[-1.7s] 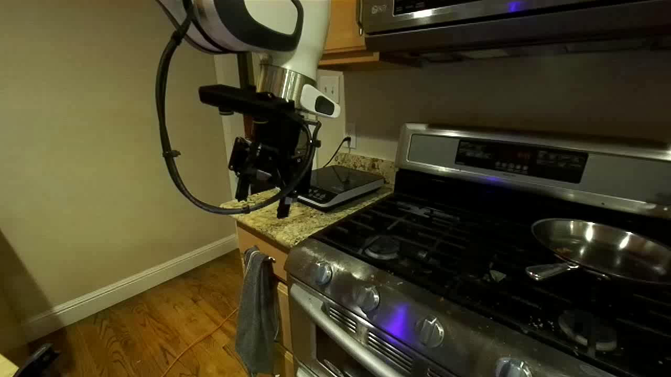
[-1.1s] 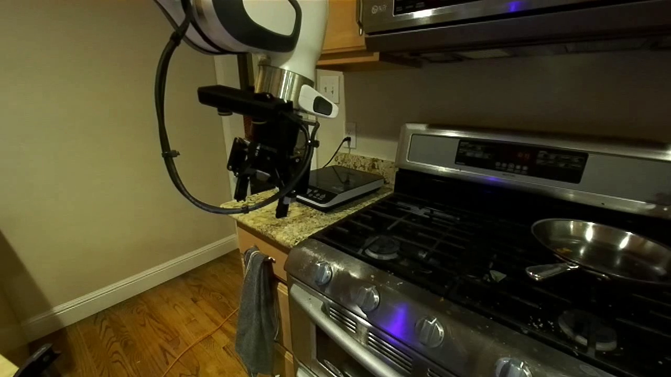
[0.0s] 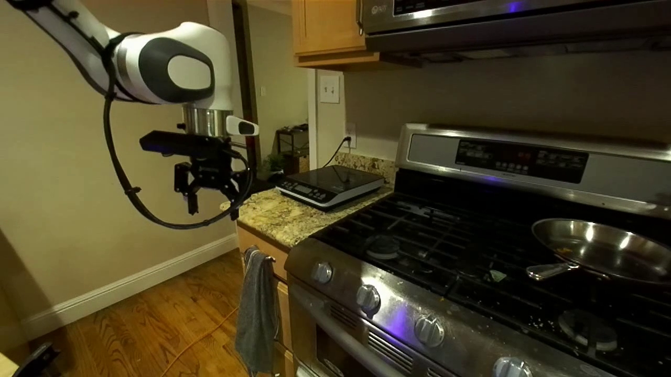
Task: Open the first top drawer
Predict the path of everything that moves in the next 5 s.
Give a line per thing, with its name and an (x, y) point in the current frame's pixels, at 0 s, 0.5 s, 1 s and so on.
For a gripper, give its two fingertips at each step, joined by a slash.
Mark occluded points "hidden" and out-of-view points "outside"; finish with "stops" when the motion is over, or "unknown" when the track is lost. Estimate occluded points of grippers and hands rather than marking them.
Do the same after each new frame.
gripper: (236, 217)/(197, 212) (241, 213)/(204, 210) (237, 221)/(202, 225) (224, 229)/(190, 236) (224, 228)/(190, 237) (225, 225)/(193, 237) (220, 241)/(188, 253) (232, 244)/(204, 259) (234, 245)/(206, 260) (237, 258)/(211, 275) (237, 251)/(215, 271)

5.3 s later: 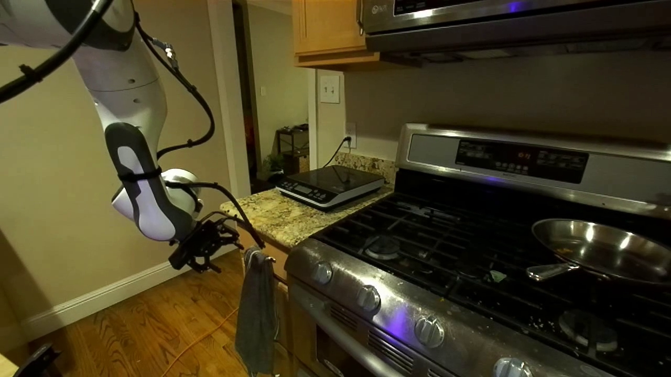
gripper: (241, 249)/(220, 271) (244, 250)/(224, 272) (244, 247)/(225, 268) (252, 243)/(235, 264) (256, 249)/(245, 263) (256, 252)/(252, 257) (255, 253)/(252, 256) (252, 254)/(250, 257) (208, 293)/(207, 295) (218, 277)/(209, 290) (245, 246)/(232, 270)

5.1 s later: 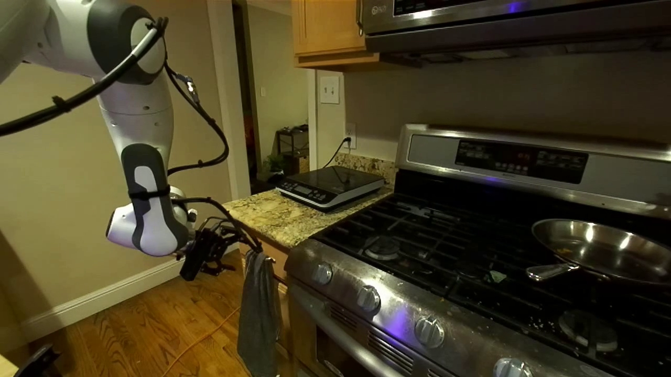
gripper: (247, 244)/(234, 268) (257, 239)/(244, 262) (258, 245)/(243, 268) (261, 248)/(246, 270) (264, 253)/(250, 272) (263, 253)/(254, 265) stops

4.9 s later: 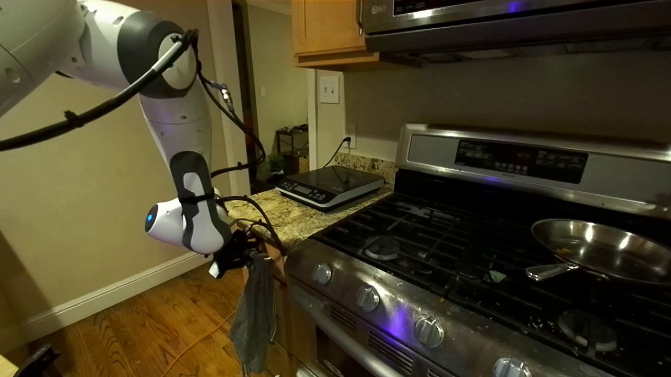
gripper: (261, 254)/(256, 261) (258, 255)/(254, 262) (252, 257)/(248, 264) (203, 280)/(197, 289) (173, 296)/(165, 306) (209, 267)/(194, 290) (238, 249)/(224, 275) (253, 245)/(242, 266) (259, 248)/(249, 266) (259, 252)/(253, 261) (259, 253)/(255, 260)

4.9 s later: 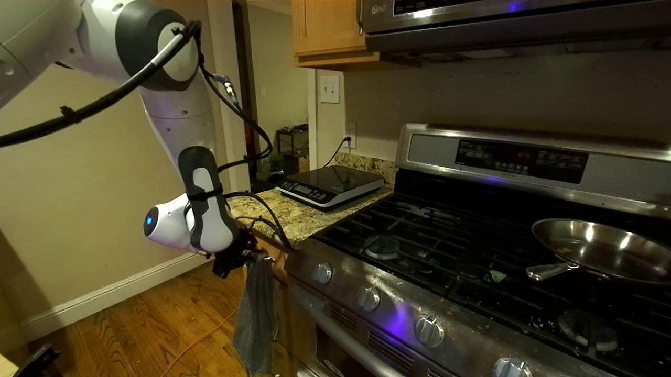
gripper: (259, 253)/(255, 260) (258, 253)/(254, 260) (257, 253)/(254, 259) (254, 255)/(251, 261) (250, 256)/(247, 263) (236, 260)/(233, 265) (217, 275)/(216, 276) (227, 264)/(219, 278) (243, 250)/(230, 275) stops

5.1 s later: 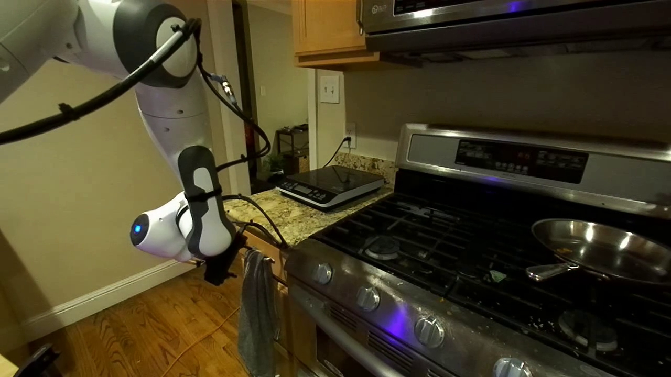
gripper: (248, 250)/(234, 275) (254, 250)/(242, 274) (257, 252)/(248, 271) (259, 253)/(255, 261) stops

